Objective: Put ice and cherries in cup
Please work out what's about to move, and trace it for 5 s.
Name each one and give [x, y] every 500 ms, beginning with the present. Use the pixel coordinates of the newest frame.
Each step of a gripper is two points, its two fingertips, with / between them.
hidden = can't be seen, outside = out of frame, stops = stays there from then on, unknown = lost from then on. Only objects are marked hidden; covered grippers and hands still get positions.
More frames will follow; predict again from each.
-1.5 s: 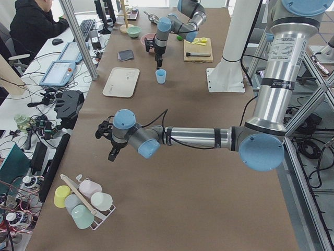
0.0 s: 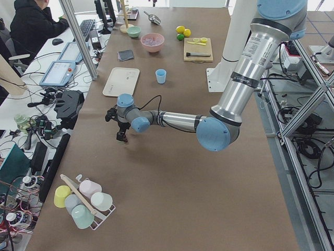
small red cherry: [125, 141] [125, 141] [124, 141] [125, 120] [126, 95] [144, 77] [155, 72] [160, 72] [160, 75] hidden hidden
left gripper: [122, 141]/[126, 139] [122, 141]/[126, 140] [122, 141]/[125, 141] [123, 120]/[126, 120] [124, 95]/[127, 95] [142, 77]/[146, 77] [154, 72]/[157, 72] [159, 72]/[162, 72] [150, 87]/[153, 87] [127, 119]/[130, 117] [105, 150]/[108, 147]

